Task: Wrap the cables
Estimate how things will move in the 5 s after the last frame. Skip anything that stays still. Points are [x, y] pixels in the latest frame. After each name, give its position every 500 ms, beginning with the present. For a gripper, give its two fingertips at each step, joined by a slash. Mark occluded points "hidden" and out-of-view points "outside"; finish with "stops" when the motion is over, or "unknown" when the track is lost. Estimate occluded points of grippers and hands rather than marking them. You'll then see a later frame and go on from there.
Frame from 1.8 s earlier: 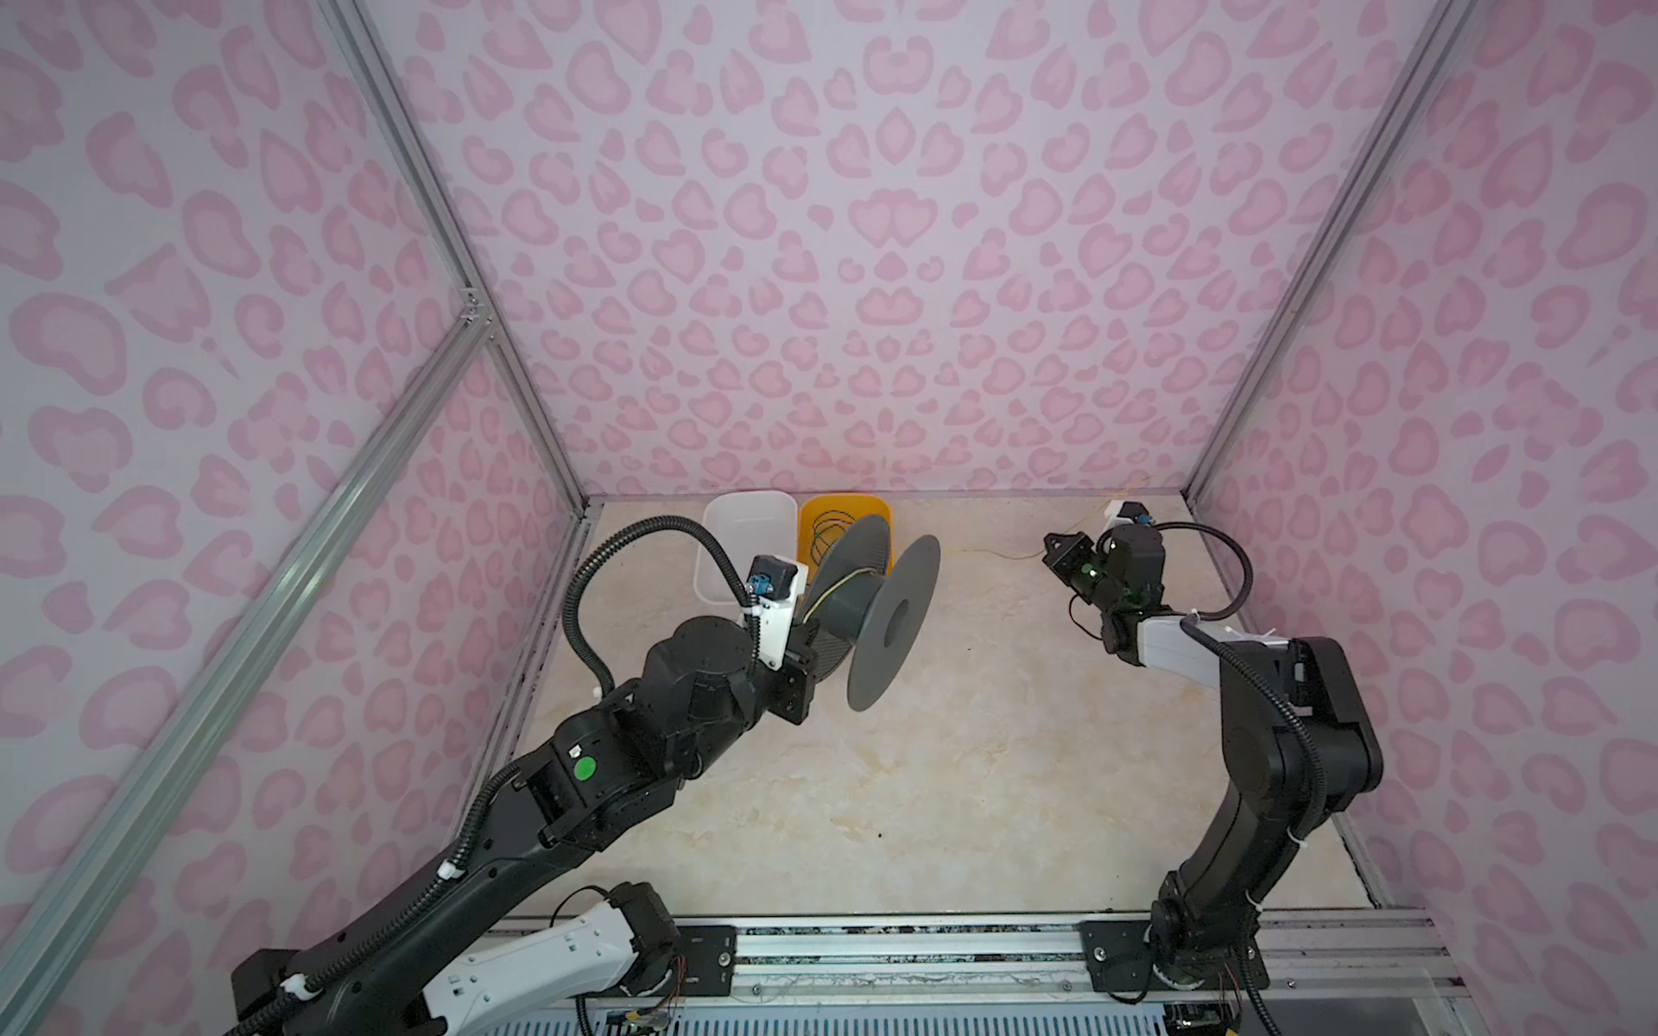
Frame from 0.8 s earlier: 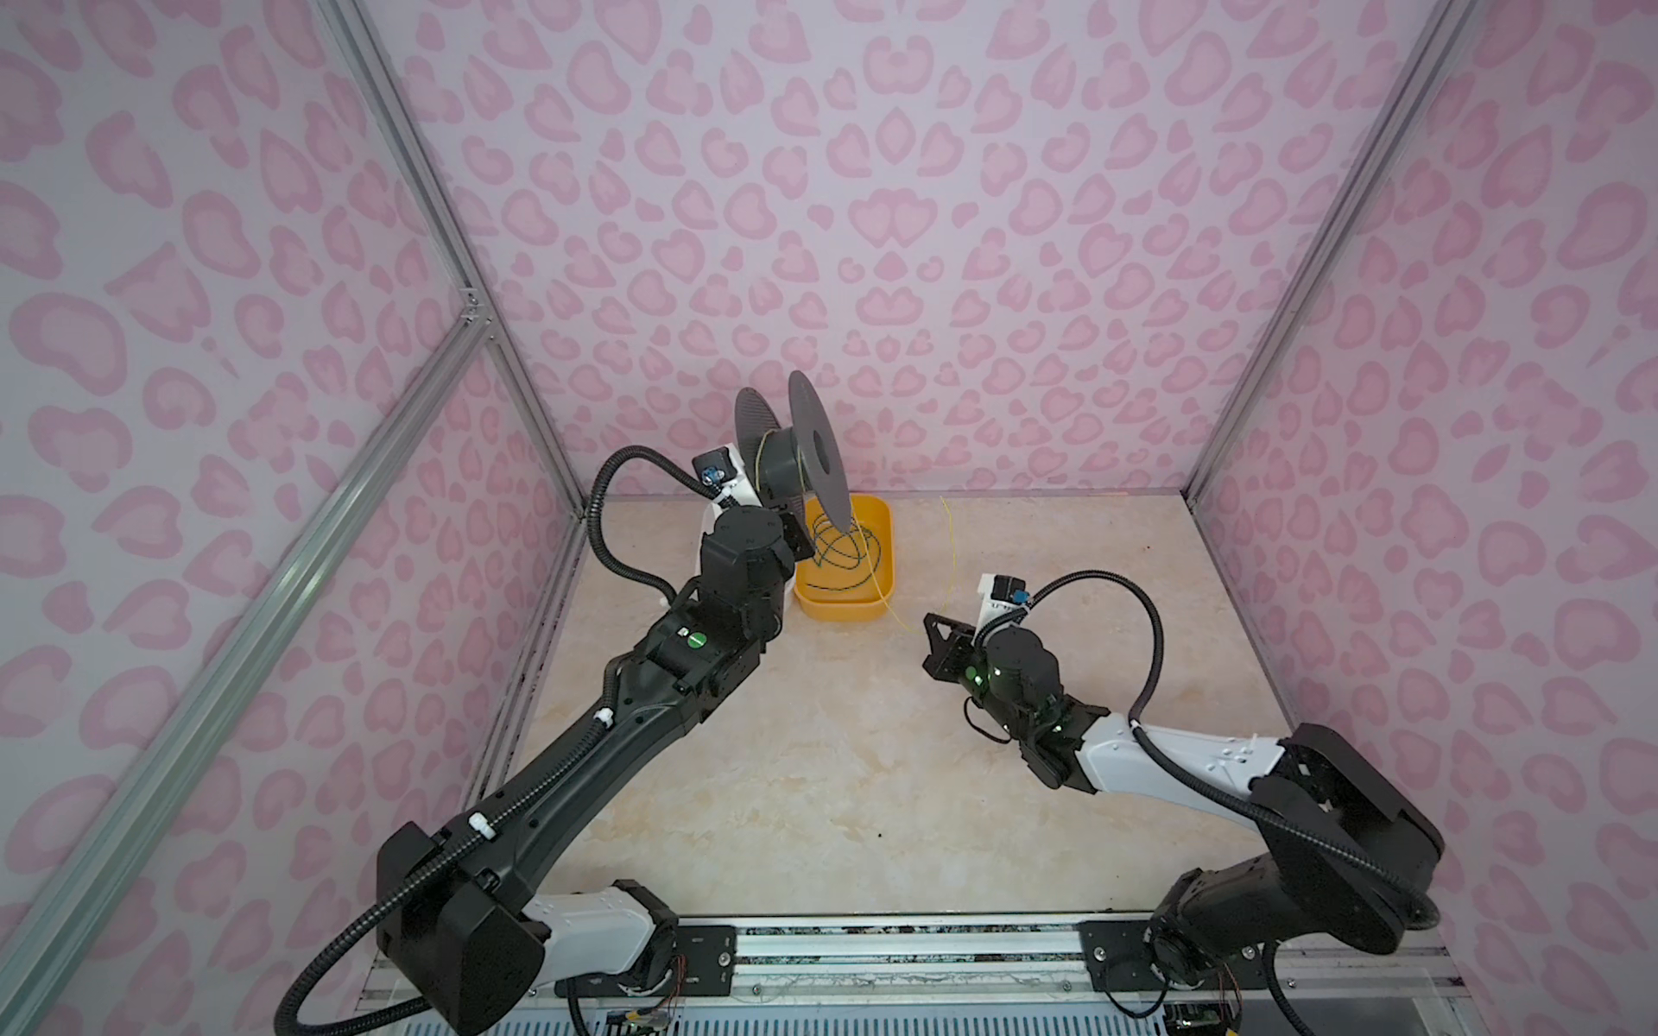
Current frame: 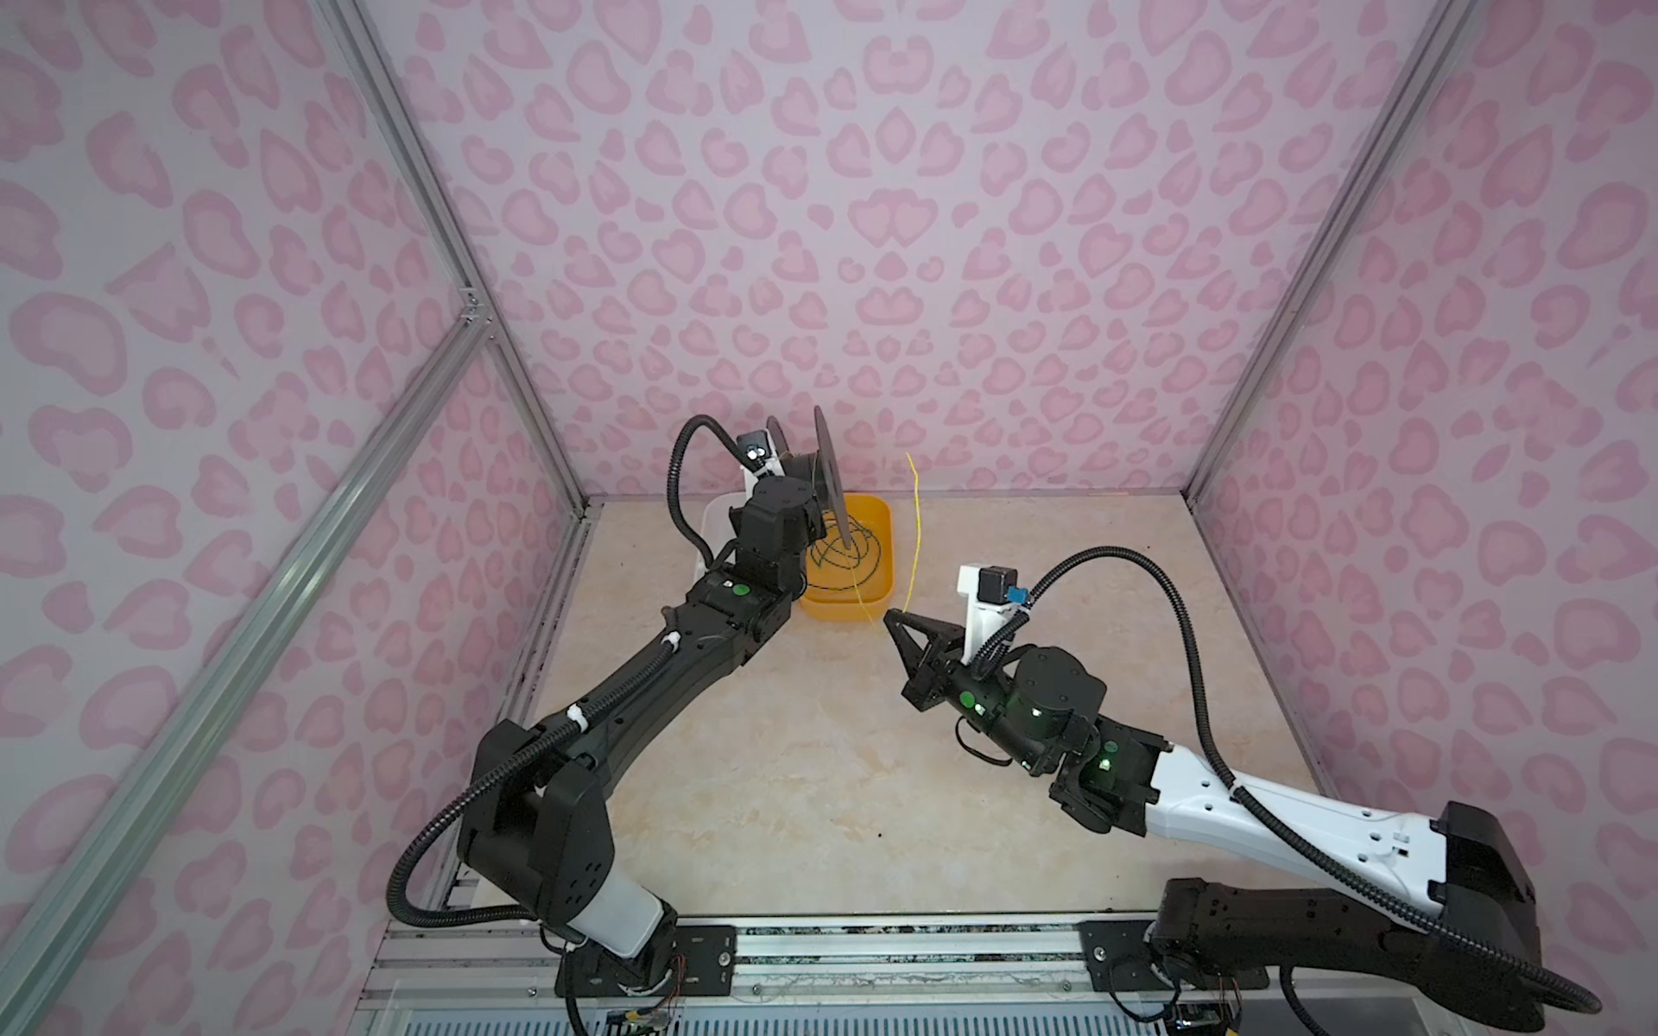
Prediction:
dark grey spool: [808, 479] [876, 549] [889, 603] [892, 633] [896, 663] [899, 668] [901, 668] [907, 665] [913, 663] [912, 689] [910, 698]
thin yellow cable: [876, 575] [904, 534] [930, 552] [940, 563] [951, 575] [951, 585] stops
robot's left gripper: [776, 479]/[780, 478] [842, 535]/[846, 536] [866, 583]/[870, 585] [871, 649]/[874, 651] [858, 674]/[861, 676] [859, 685]/[863, 687] [861, 691]/[864, 693] [866, 692]/[869, 693] [871, 693]/[875, 694] [869, 705]/[873, 707] [865, 716]/[868, 718]
robot's right gripper: [886, 617]/[887, 617] [899, 559]/[900, 558] [924, 535]/[925, 535] [949, 522]/[950, 522] [959, 524]/[960, 524] [965, 526]/[965, 526] [968, 527]/[969, 527] [975, 524]/[976, 524] [981, 517]/[982, 517] [994, 497]/[996, 498] [1009, 479]/[1009, 479]

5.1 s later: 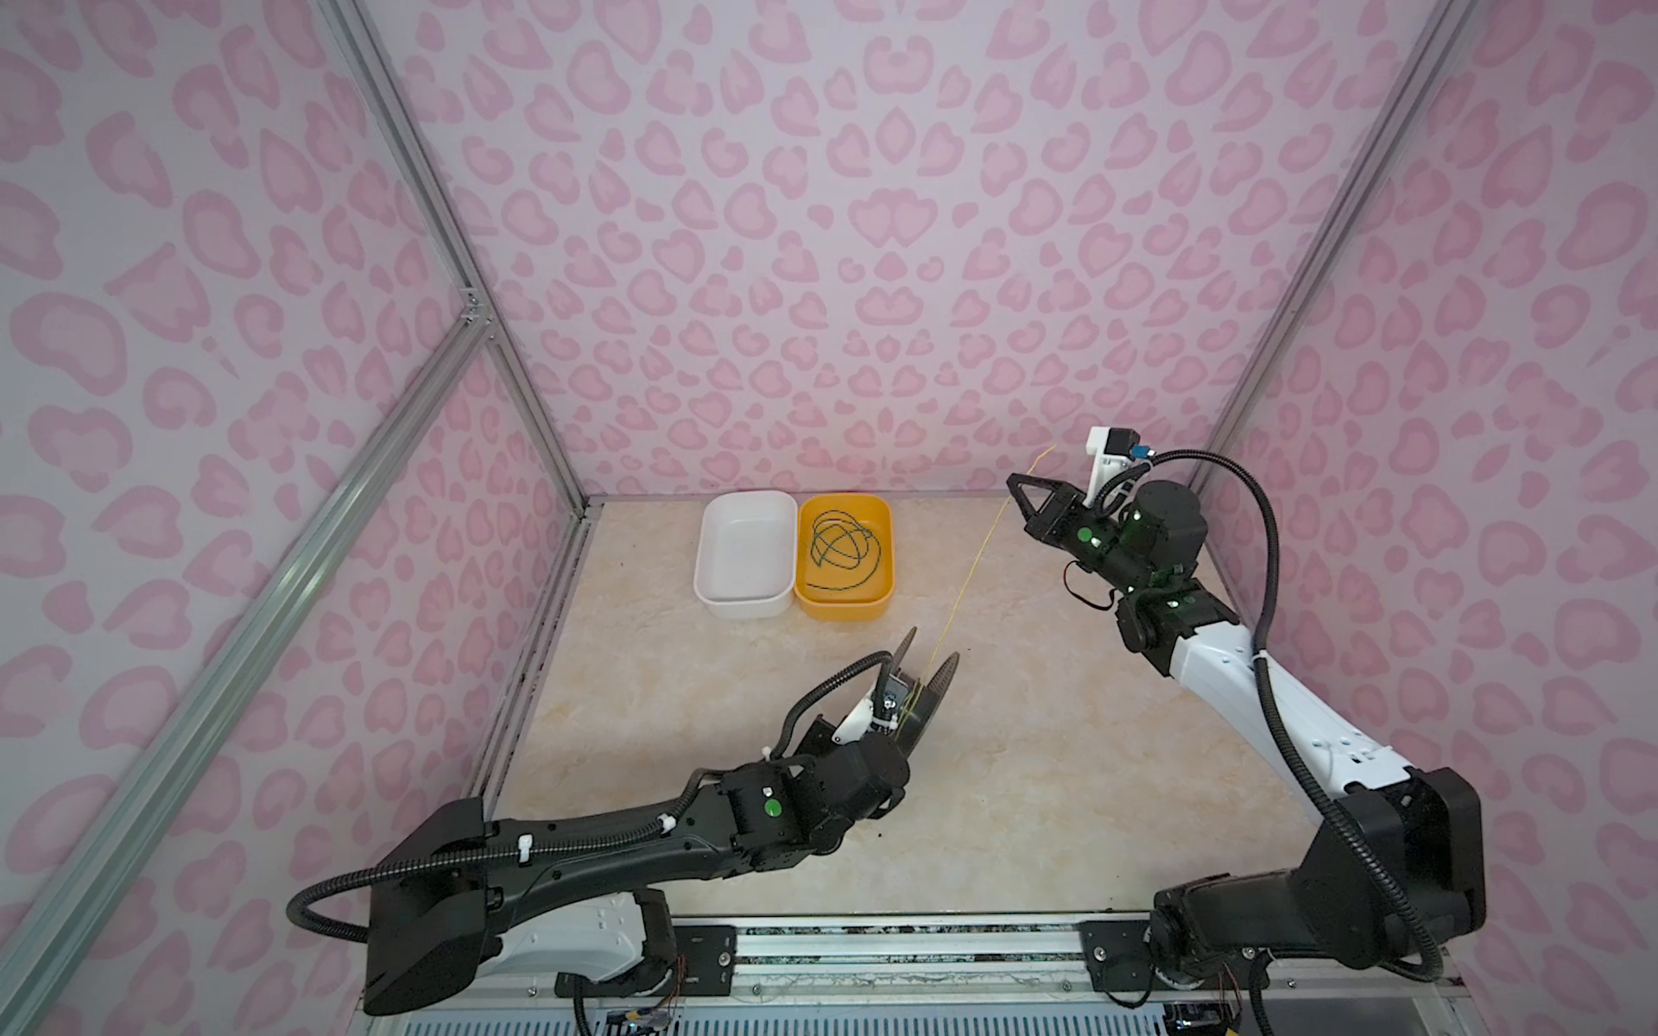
dark grey spool: [909, 699] [909, 686] [912, 684] [893, 637] [867, 560] [862, 529] [899, 554] [901, 590] [904, 625] stops
thin yellow cable: [964, 588] [974, 591] [969, 622] [921, 620] [874, 570] [863, 543] [901, 554] [904, 585] [906, 615] hidden hidden
robot's left gripper: [864, 716]/[868, 718] [863, 708]/[866, 710] [865, 696]/[868, 698] [840, 645]/[843, 647] [823, 570]/[828, 570] [828, 540]/[832, 539] [865, 566]/[869, 566] [874, 603]/[878, 603] [874, 643]/[878, 644] [866, 650]/[870, 652] [893, 636]/[896, 639]
robot's right gripper: [1012, 477]/[1013, 477] [1031, 470]/[1032, 470] [1038, 508]/[1038, 509] [1019, 559]/[1020, 560] [972, 603]/[972, 603] [924, 584]/[925, 584] [909, 541]/[910, 541] [911, 543]/[912, 542] [920, 549]/[921, 549] [912, 549]/[913, 548] [939, 555]/[940, 555]

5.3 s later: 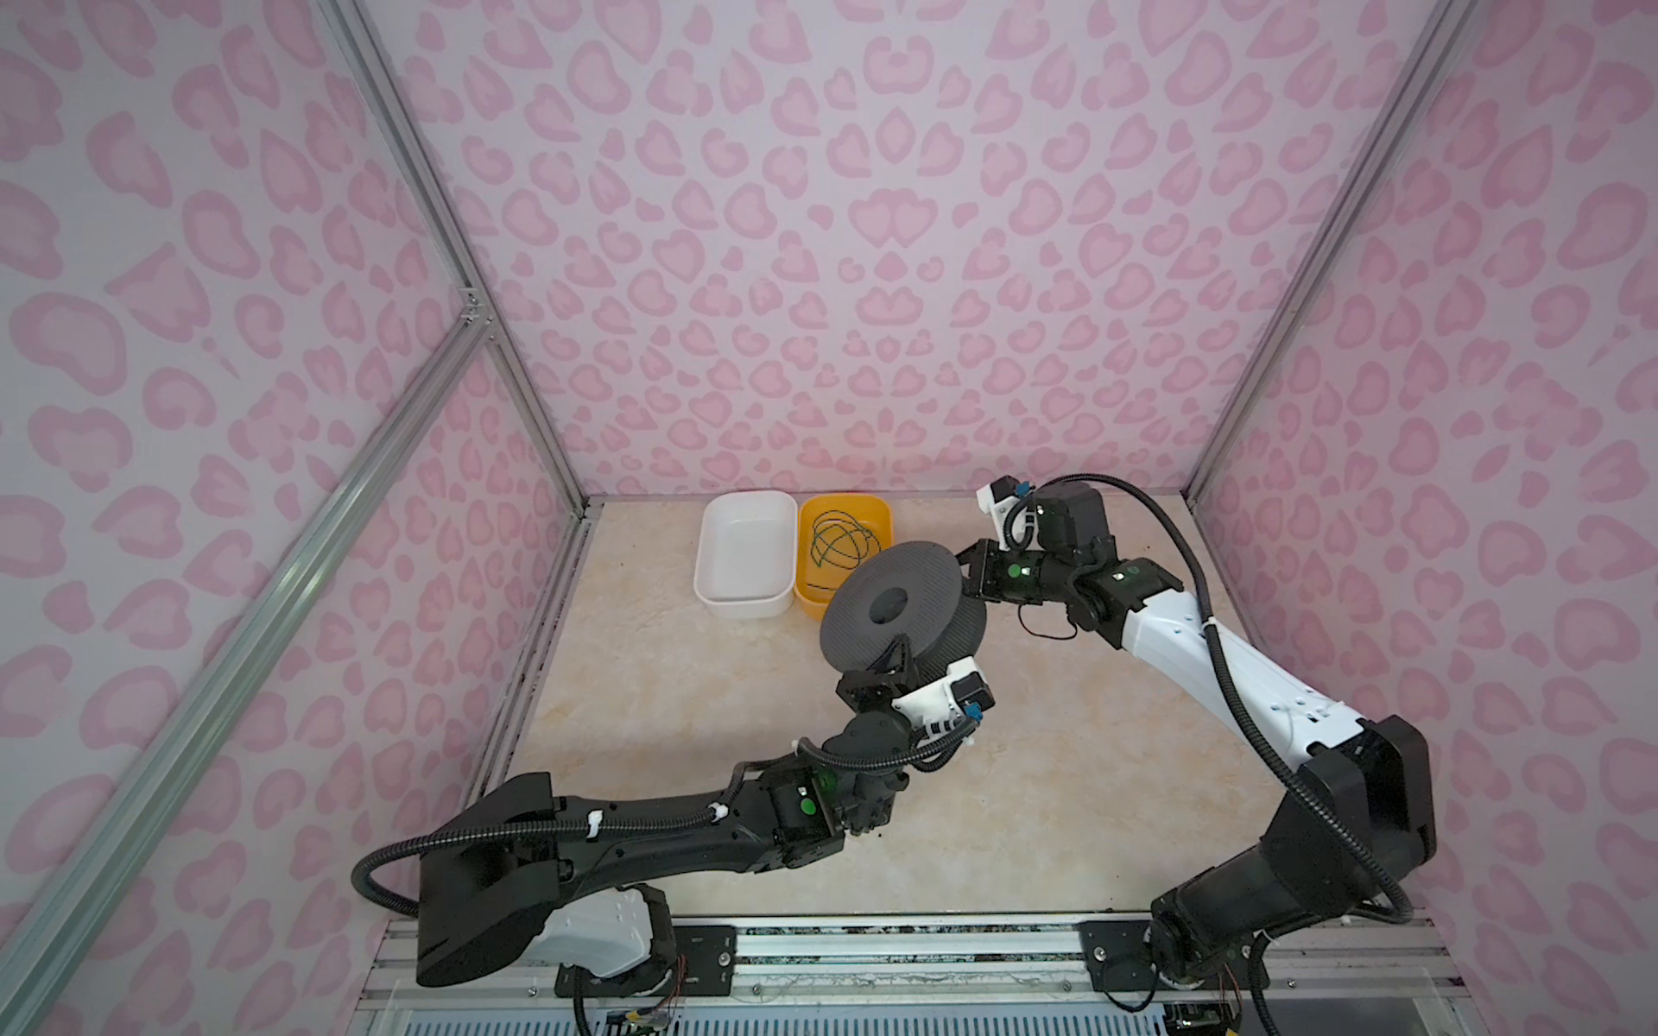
dark grey spool: [904, 611] [904, 632] [897, 636] [902, 643] [902, 652] [907, 659] [905, 683] [892, 708] [886, 719] stops
robot's left gripper: [909, 640]/[911, 642] [928, 641]/[930, 643] [910, 645]/[912, 648] [925, 650]/[927, 653] [943, 655]/[945, 658] [944, 656]/[945, 659] [945, 676]/[947, 680] [934, 713]/[934, 716] [928, 699]/[947, 763] [927, 684]/[960, 760] [822, 627]/[879, 682]
robot's right gripper: [939, 567]/[940, 568] [938, 580]/[939, 581] [937, 586]/[937, 587] [938, 595]/[938, 596] [929, 604]/[929, 605] [929, 602]/[931, 606] [988, 581]/[994, 592] [1035, 590]/[1044, 603] [1047, 588]/[1060, 604] [1058, 576]/[1084, 597] [1057, 609]/[1125, 617]

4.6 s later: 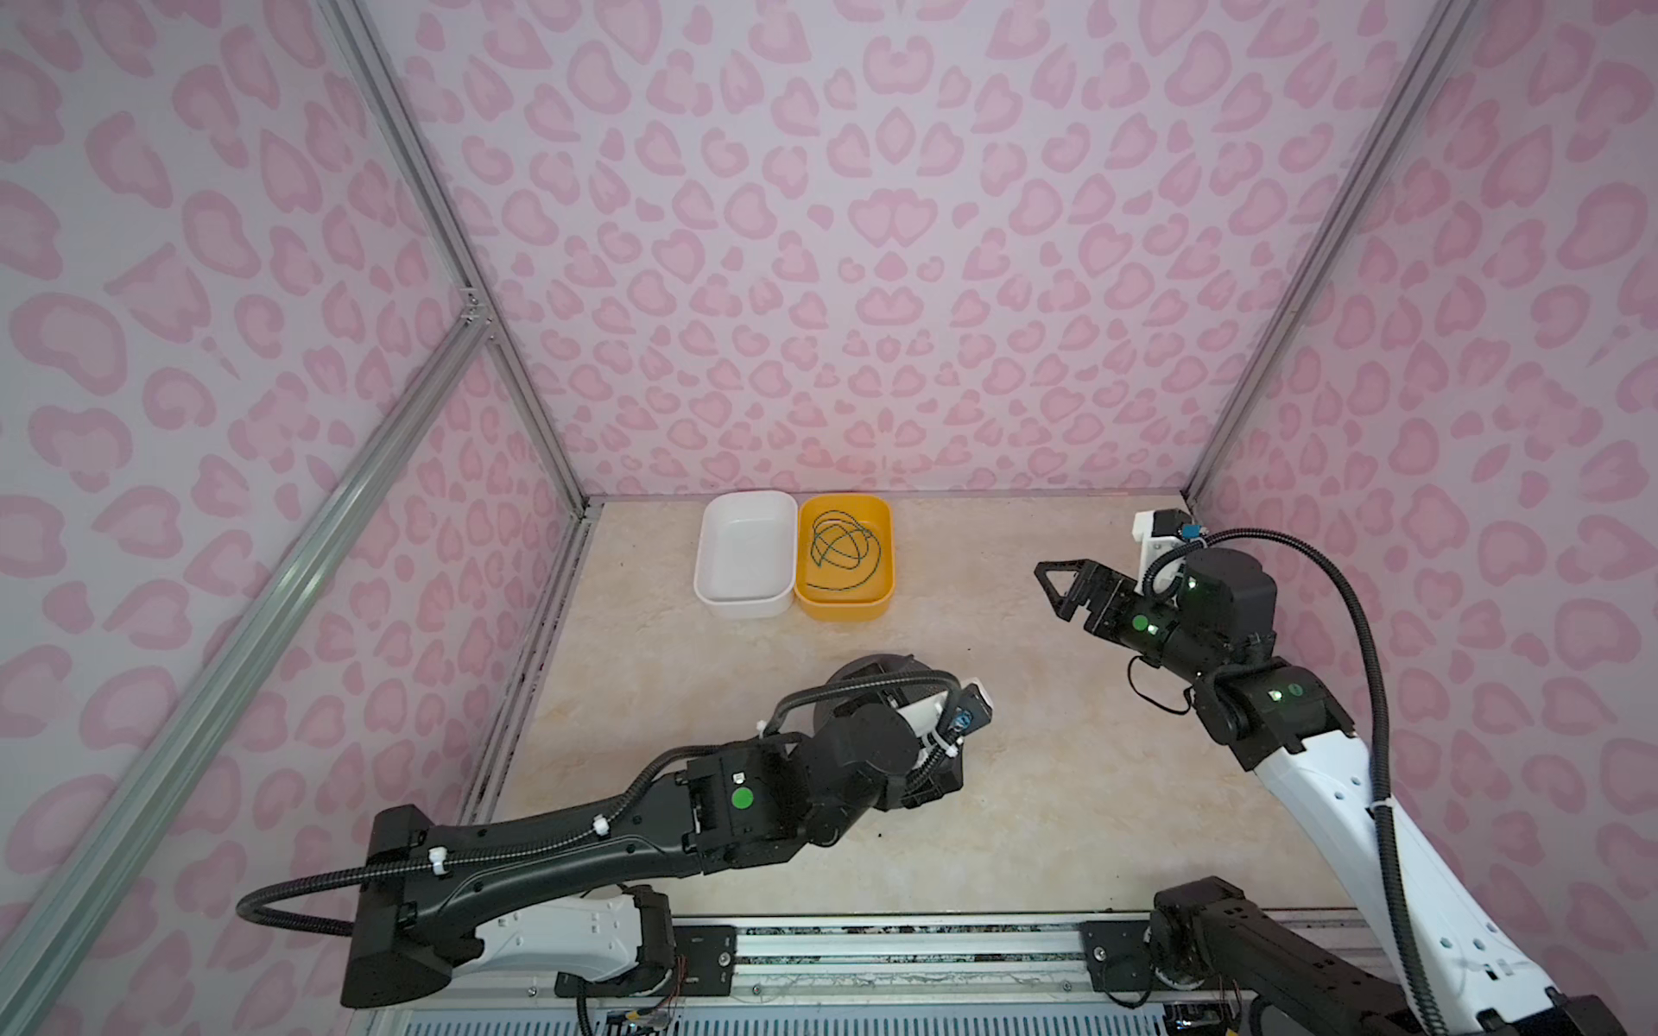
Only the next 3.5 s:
robot's left gripper: [913, 660]/[958, 736] [760, 629]/[826, 669] [626, 648]/[696, 644] [635, 648]/[699, 642] stops
robot's right gripper: [1041, 568]/[1087, 589] [1060, 608]/[1131, 611] [1067, 620]/[1139, 612] [1077, 654]/[1144, 649] [1091, 621]/[1158, 627] stops

